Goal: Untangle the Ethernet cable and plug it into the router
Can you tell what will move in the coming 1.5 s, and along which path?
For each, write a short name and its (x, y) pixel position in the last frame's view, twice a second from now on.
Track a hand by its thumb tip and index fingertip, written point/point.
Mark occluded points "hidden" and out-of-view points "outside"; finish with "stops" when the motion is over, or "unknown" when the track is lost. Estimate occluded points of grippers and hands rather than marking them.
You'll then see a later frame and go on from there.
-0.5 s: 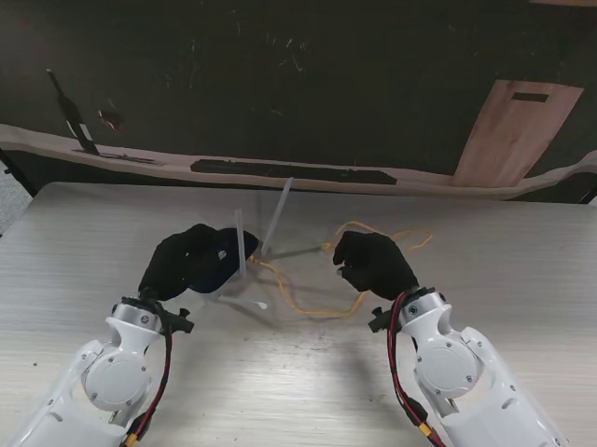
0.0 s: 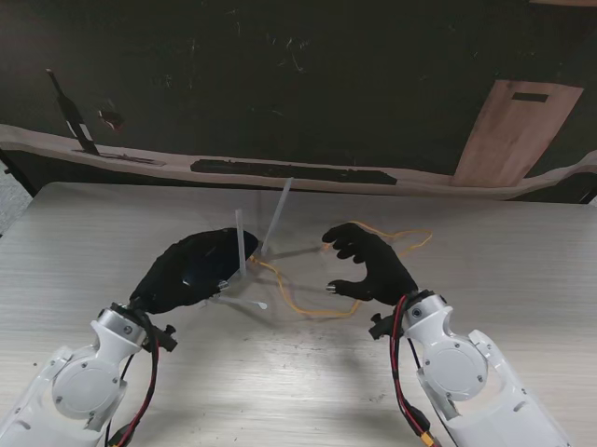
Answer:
left hand: (224, 284)/(227, 234) (233, 285)/(236, 231) (243, 285)/(246, 229) (249, 286)/(252, 227)

